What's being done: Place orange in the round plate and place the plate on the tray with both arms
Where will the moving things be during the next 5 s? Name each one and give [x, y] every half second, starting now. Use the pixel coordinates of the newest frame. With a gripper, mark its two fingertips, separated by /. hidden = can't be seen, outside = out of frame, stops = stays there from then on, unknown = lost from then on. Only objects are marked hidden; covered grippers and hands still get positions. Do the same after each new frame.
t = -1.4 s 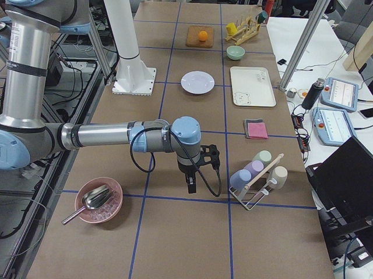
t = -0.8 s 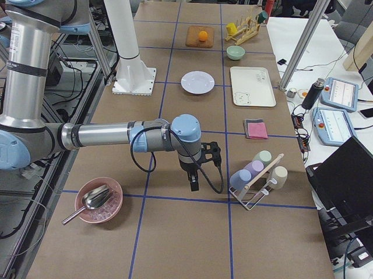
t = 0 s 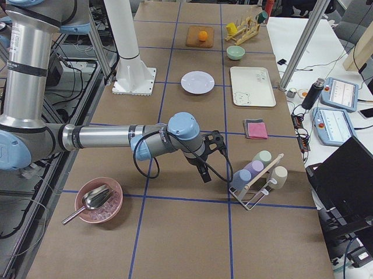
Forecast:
orange: [203, 36] [203, 36] [203, 36] [203, 36] [203, 36] [203, 36] [202, 46] [202, 57] hidden hidden hidden
robot's left gripper: outside [212, 3]/[208, 7] [209, 22]/[206, 27] [205, 32]/[202, 38] [204, 35]/[201, 41] [204, 37]/[201, 42] [207, 40]/[205, 44] [204, 56]/[203, 61] [198, 73]/[198, 79] [195, 79]/[195, 86] [201, 71]/[200, 78]
robot's right gripper: [200, 159]/[207, 178] [202, 141]/[206, 159] [202, 133]/[203, 150] [202, 133]/[203, 149] [202, 133]/[203, 149] [202, 133]/[203, 149] [202, 132]/[203, 148] [207, 123]/[207, 139] [213, 107]/[211, 123] [213, 94]/[210, 109] [209, 86]/[205, 100]

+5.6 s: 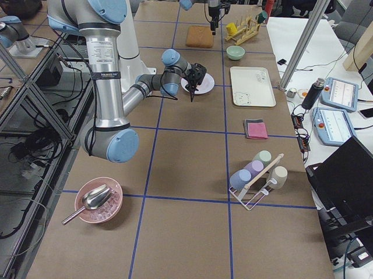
orange: hidden hidden hidden [195, 81] [195, 81] [195, 81] [196, 81] [200, 80] [211, 77] [221, 73] [232, 72]
white round plate: [198, 83] [198, 83] [198, 83] [198, 83] [198, 83] [198, 83] [198, 82] [201, 81] [209, 76] [217, 72] [226, 69]
robot's left gripper: [216, 32]/[214, 39] [218, 5]/[214, 12] outside/[211, 1] outside stops
robot's right gripper: [204, 77]/[198, 91] [197, 75]/[190, 89] [188, 74]/[181, 86] [181, 78]/[174, 89] [183, 82]/[176, 92] [189, 83]/[183, 93] [193, 85]/[187, 92] [192, 88]/[191, 90] [196, 83]/[196, 84] [203, 79]/[202, 79] [219, 74]/[219, 74]

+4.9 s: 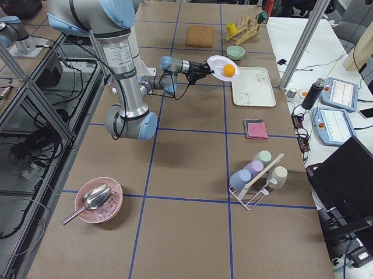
orange: [229, 70] [243, 76] [257, 81] [263, 85] [260, 86] stops
white round plate: [223, 68] [237, 74] [251, 79] [257, 83] [254, 85] stops
robot's right gripper: [215, 73]/[214, 74] [235, 79]/[235, 80] [247, 80]/[247, 81] [246, 81]/[245, 82] [237, 72]/[229, 82] [240, 76]/[232, 87] [245, 97]/[243, 110] [238, 139]/[242, 154] [215, 174]/[219, 193] [201, 180]/[205, 201] [195, 183]/[199, 204]

